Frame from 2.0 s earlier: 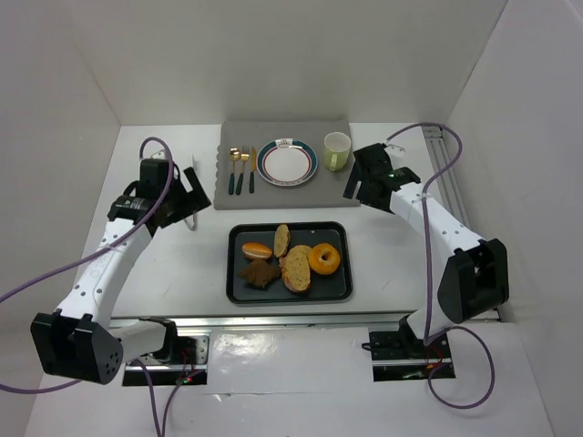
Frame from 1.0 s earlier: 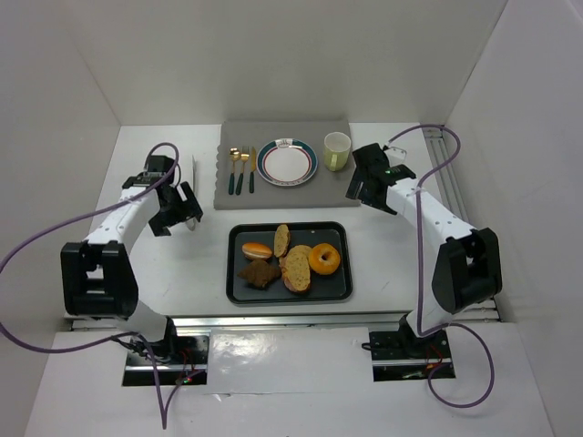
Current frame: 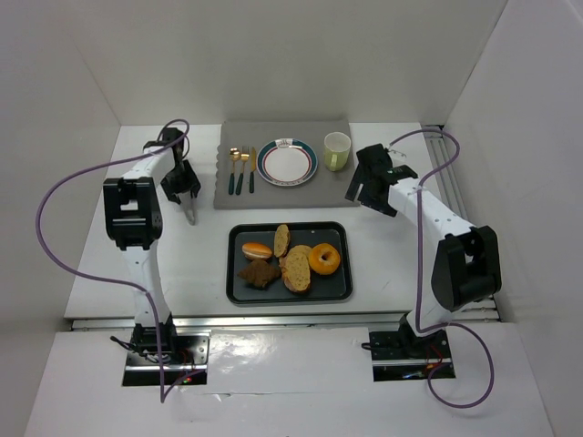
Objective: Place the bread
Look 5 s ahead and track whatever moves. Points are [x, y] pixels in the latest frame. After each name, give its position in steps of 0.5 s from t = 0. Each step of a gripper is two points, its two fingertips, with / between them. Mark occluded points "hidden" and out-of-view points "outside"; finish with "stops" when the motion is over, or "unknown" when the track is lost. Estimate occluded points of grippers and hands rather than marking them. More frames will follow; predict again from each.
metal tongs: [186, 191] [194, 193] [236, 216] [254, 231] [269, 238] [276, 242] [274, 231] [266, 169] [280, 163] [282, 163] [297, 241]
small bread slice: [281, 240] [281, 240] [281, 240] [281, 240] hidden hidden hidden [275, 156] [292, 158] [303, 161] [303, 161]
robot's left gripper: [179, 203]/[194, 196] [188, 184]/[194, 182] [237, 217]/[242, 218] [241, 237]/[257, 242] [259, 243]/[277, 249] [262, 254]/[275, 259] [268, 239]/[273, 240] [261, 178]/[266, 178] [277, 176]/[285, 176] [269, 169]/[286, 171] [278, 240]/[297, 244]
robot's right gripper: [356, 200]/[384, 211] [354, 202]/[382, 213] [357, 195]/[386, 207] [362, 189]/[392, 202] [364, 186]/[394, 200] [365, 188]/[394, 202] [364, 190]/[394, 203] [364, 192]/[393, 205] [364, 193]/[393, 206] [364, 186]/[393, 200] [376, 182]/[406, 197]

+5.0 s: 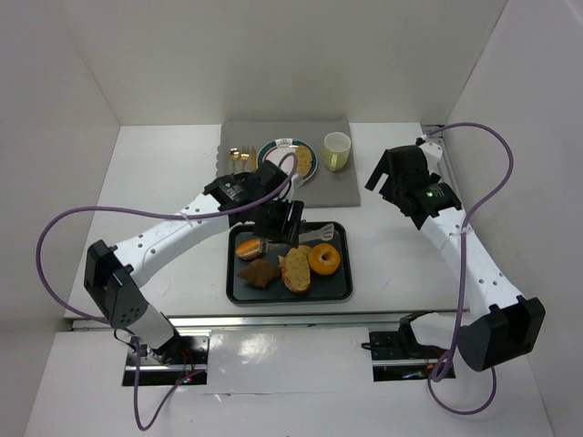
metal tongs: [297, 240] [301, 253] [300, 253] [276, 212] [241, 154] [251, 157] [245, 150] [249, 223] [245, 246] [243, 249] [263, 200]
orange bagel: [324, 259] [324, 259] [325, 262] [301, 215] [261, 143] [269, 152] [270, 158] stops
small oval bun: [251, 249] [251, 249] [251, 249] [251, 249] [251, 249] [251, 249] [251, 249] [251, 249] hidden hidden [281, 187]
robot's left gripper: [278, 240]/[297, 244] [284, 254]/[300, 259] [290, 252]/[299, 255] [259, 207]/[268, 208] [240, 155]/[248, 153] [243, 167]/[258, 163] [231, 159]/[251, 155] [231, 222]/[253, 227] [227, 253]/[249, 262] [231, 257]/[241, 261] [256, 208]/[267, 210]

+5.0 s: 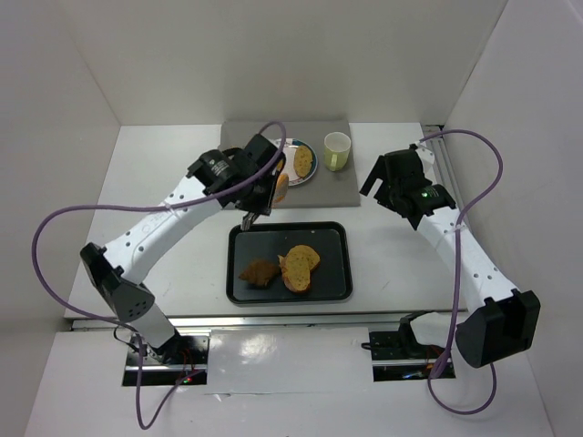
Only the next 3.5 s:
metal tongs: [262, 201] [278, 165] [282, 169] [284, 159] [240, 148] [187, 171] [181, 193] [181, 196]
small oval bun: [281, 188] [288, 155] hidden [291, 173] stops
robot's left gripper: [257, 208]/[267, 210] [273, 172]/[282, 173] [269, 173]/[290, 174] [264, 163]/[286, 163] [225, 155]/[246, 151] [172, 183]/[191, 174] [163, 192]/[186, 182] [176, 184]/[201, 175]

